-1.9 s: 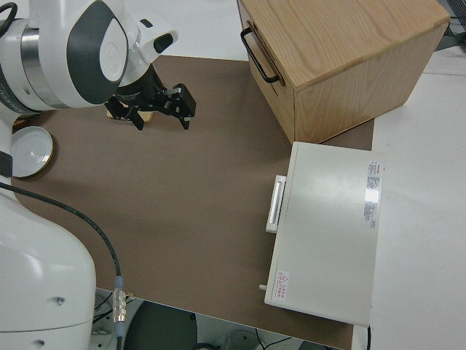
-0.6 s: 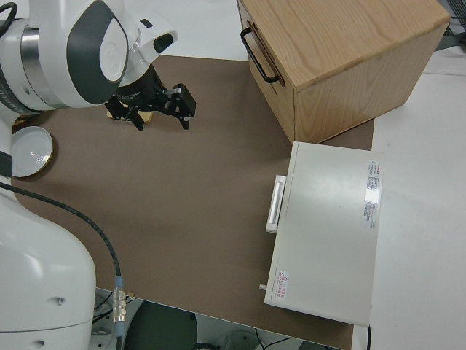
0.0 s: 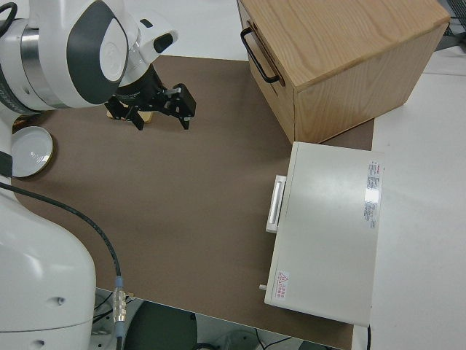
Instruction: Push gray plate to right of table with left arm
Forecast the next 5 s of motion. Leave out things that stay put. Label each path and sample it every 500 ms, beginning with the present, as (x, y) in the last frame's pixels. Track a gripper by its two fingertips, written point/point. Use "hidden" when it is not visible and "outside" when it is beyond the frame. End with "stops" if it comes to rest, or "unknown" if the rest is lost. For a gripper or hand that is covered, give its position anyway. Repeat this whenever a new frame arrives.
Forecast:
gray plate: (28, 152) (28, 152) (28, 152) (28, 152) (28, 152) (28, 152) (28, 152) (27, 152) (28, 153) (32, 155) (44, 159)
left gripper: outside outside outside outside outside outside outside outside (16, 156)/(13, 161) (16, 154)/(14, 159) (27, 157)/(25, 161)

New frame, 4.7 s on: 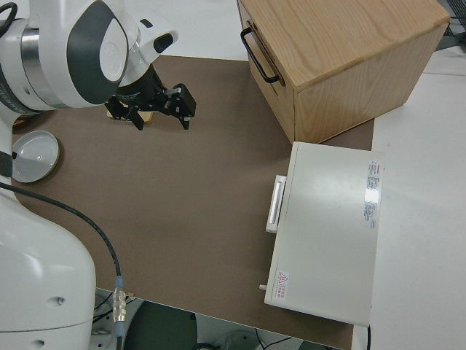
gray plate: (34, 157) (54, 161) (74, 166) (102, 174) (131, 182) (158, 190) stops
left gripper: (17, 154)/(15, 158) (36, 159)/(34, 164) (55, 165)/(53, 170) (83, 173)/(81, 180) (111, 182)/(109, 189) (138, 190)/(135, 198) (143, 190)/(141, 197) (118, 168)/(116, 173) (82, 137)/(80, 142) (58, 116)/(55, 121) outside

